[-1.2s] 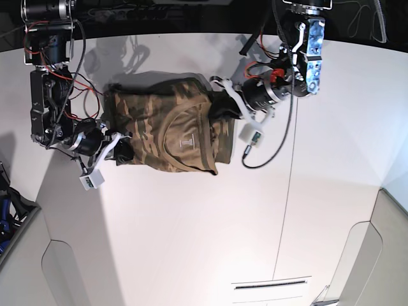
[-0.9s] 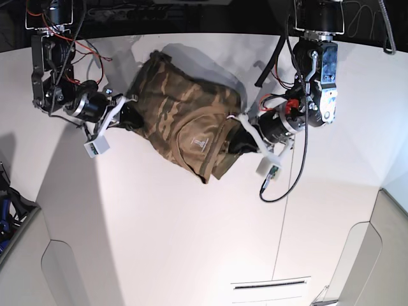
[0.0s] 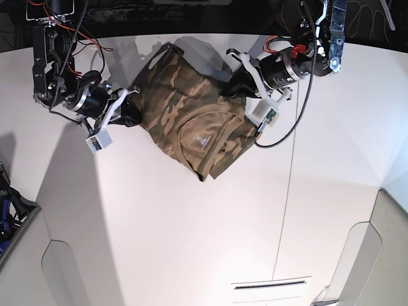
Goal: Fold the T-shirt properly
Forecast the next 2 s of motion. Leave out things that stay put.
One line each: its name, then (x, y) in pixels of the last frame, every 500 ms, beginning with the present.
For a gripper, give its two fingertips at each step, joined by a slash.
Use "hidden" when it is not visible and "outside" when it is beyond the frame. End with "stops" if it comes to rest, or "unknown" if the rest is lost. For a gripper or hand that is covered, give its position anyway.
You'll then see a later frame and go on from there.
camouflage T-shirt: (192, 115) (195, 123) (198, 132) stops
robot's left gripper: (222, 95)/(221, 95) (223, 142)/(222, 141) (240, 142)/(239, 141) (262, 96)/(262, 95) outside
robot's right gripper: (139, 123)/(138, 123) (171, 107)/(171, 107) (156, 108)/(155, 108) (125, 90)/(125, 90) (125, 5)/(125, 6)

